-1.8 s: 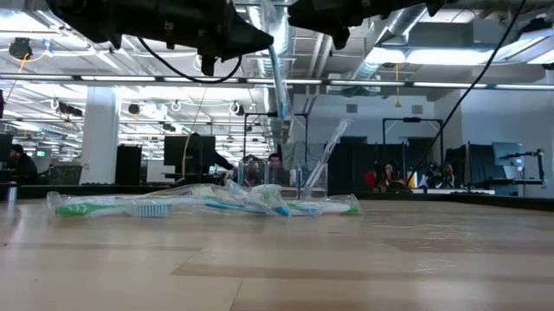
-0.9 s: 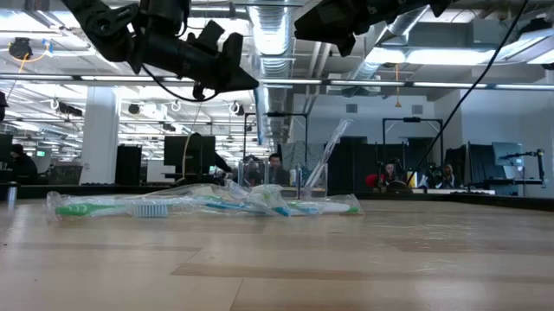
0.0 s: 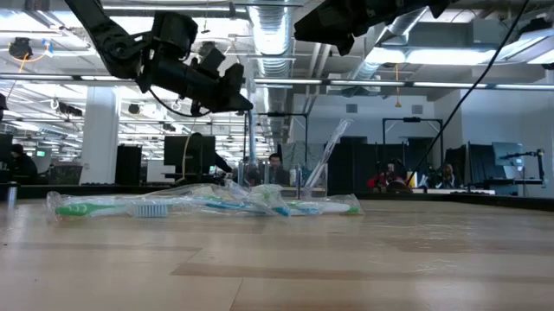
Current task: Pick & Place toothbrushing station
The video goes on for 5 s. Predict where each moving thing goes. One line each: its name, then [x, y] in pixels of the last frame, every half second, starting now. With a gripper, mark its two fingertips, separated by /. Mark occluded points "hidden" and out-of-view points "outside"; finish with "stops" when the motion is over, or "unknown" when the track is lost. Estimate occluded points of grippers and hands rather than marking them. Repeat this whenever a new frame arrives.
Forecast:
wrapped blue toothbrush: [252, 117] [252, 138] [251, 143] [250, 148] [247, 158] stops
robot's left gripper: [250, 108]/[251, 108] [252, 128]/[252, 128] [252, 137]/[253, 136] [248, 143]/[251, 142] [240, 144]/[250, 142] [233, 147]/[247, 145] [218, 138]/[230, 136] [213, 139]/[223, 135] [187, 156]/[194, 150] [162, 165]/[169, 159] [148, 169]/[155, 164]

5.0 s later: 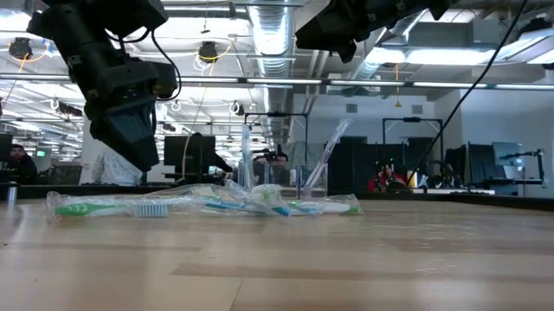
wrapped purple toothbrush: [128, 200] [128, 200] [128, 200] [128, 200] [128, 200] [126, 187] [159, 145] [191, 103] [218, 66] [227, 43] [235, 21]
robot's left gripper: [148, 169]/[155, 164] [140, 183]/[147, 181] [135, 196]/[142, 197] [135, 197]/[139, 197] [140, 196]/[140, 196] [148, 177]/[148, 177] [163, 134]/[163, 134] [196, 93]/[196, 93] [215, 59]/[215, 59] [228, 26]/[228, 26] outside
robot's right gripper: [297, 38]/[297, 45] [297, 38]/[297, 45] [297, 38]/[297, 45] [297, 38]/[297, 45] [297, 37]/[297, 45] [297, 38]/[297, 45] [297, 39]/[297, 46] [296, 37]/[296, 44] [296, 36]/[296, 43] [288, 9]/[288, 18] outside

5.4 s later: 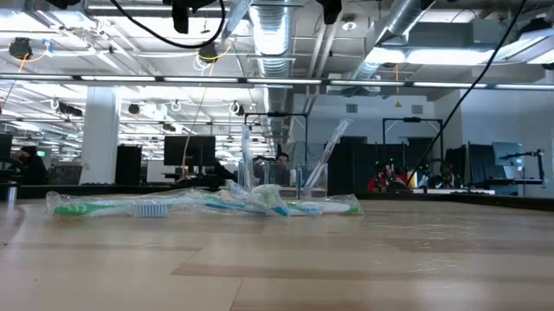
wrapped purple toothbrush: [242, 3] [255, 3] [270, 4] [276, 4] [278, 15] [282, 33] [296, 47] [309, 61] [316, 79] [311, 103] [306, 128]
robot's left gripper: outside outside outside outside [271, 1]/outside [260, 22]/[263, 15] [260, 32]/[263, 26] stops
robot's right gripper: outside outside outside outside outside outside [289, 31]/[289, 31] [302, 65]/[302, 65] [306, 90]/[306, 90] [304, 113]/[304, 113] [304, 114]/[304, 114]

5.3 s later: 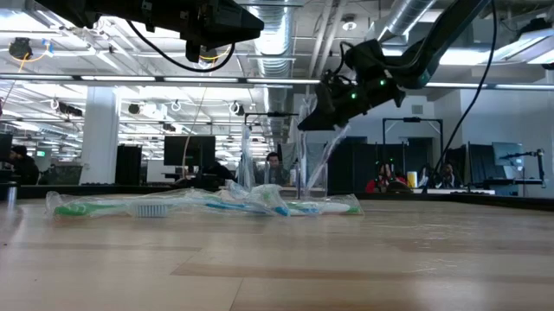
wrapped purple toothbrush: [303, 143] [303, 145] [304, 147] [312, 150] [320, 153] [323, 155] [323, 155] [323, 155] [323, 155] [323, 155] hidden
robot's left gripper: [260, 33]/[263, 27] [260, 33]/[263, 27] [260, 33]/[263, 27] [260, 33]/[263, 28] [260, 33]/[263, 28] [259, 43]/[262, 38] [259, 43]/[262, 38] [254, 44]/[256, 39] [243, 13]/[244, 6] stops
robot's right gripper: [298, 129]/[298, 129] [297, 131]/[298, 132] [298, 132]/[299, 133] [297, 129]/[301, 133] [300, 119]/[307, 125] [295, 104]/[302, 109] [285, 93]/[289, 101] [291, 98]/[291, 109] [301, 112]/[303, 123] [296, 128]/[300, 139] [269, 177]/[276, 186]

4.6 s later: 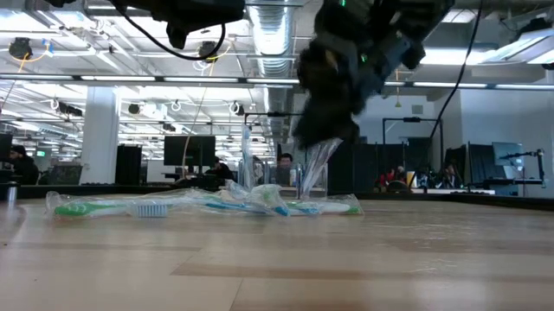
wrapped green toothbrush: [258, 198] [258, 198] [258, 198] [256, 190] [254, 183] [252, 175] [259, 131] [266, 86] [274, 41] [271, 31] [270, 29]
robot's left gripper: [243, 14]/[244, 7] [243, 15]/[244, 7] [243, 14]/[244, 7] [243, 15]/[244, 7] [243, 15]/[244, 8] [243, 16]/[244, 8] [243, 15]/[244, 8] [243, 15]/[244, 7] [244, 16]/[246, 7] [248, 6]/outside [252, 1]/outside
robot's right gripper: [293, 141]/[298, 152] [270, 182]/[277, 192] [268, 193]/[275, 202] [259, 200]/[264, 205] [257, 197]/[257, 197] [246, 156]/[246, 156] [260, 101]/[260, 101] [276, 68]/[276, 68] [273, 15]/[273, 15] outside outside

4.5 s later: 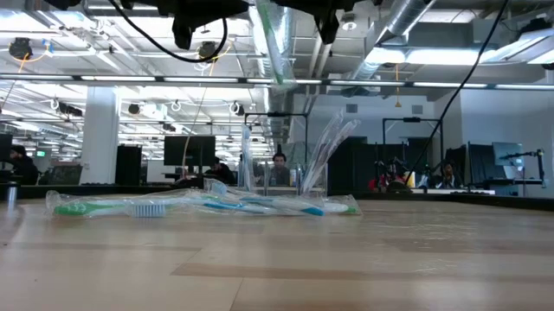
wrapped green toothbrush: [271, 31] [270, 29] [269, 27] [270, 28] [265, 38] [250, 57] [247, 74] [247, 92] [248, 111] [248, 131] [249, 143]
robot's left gripper: [248, 6]/outside [252, 1]/outside outside outside outside [248, 26]/[248, 25] [246, 55]/[246, 55] [240, 71]/[240, 71] [248, 91]/[248, 91] [251, 109]/[251, 109] [252, 123]/[252, 122]
robot's right gripper: outside outside outside outside [271, 12]/[272, 19] [274, 21]/[275, 31] [275, 14]/[275, 25] [275, 14]/[275, 24] [276, 16]/[275, 25] [272, 26]/[272, 34] [266, 58]/[267, 64]

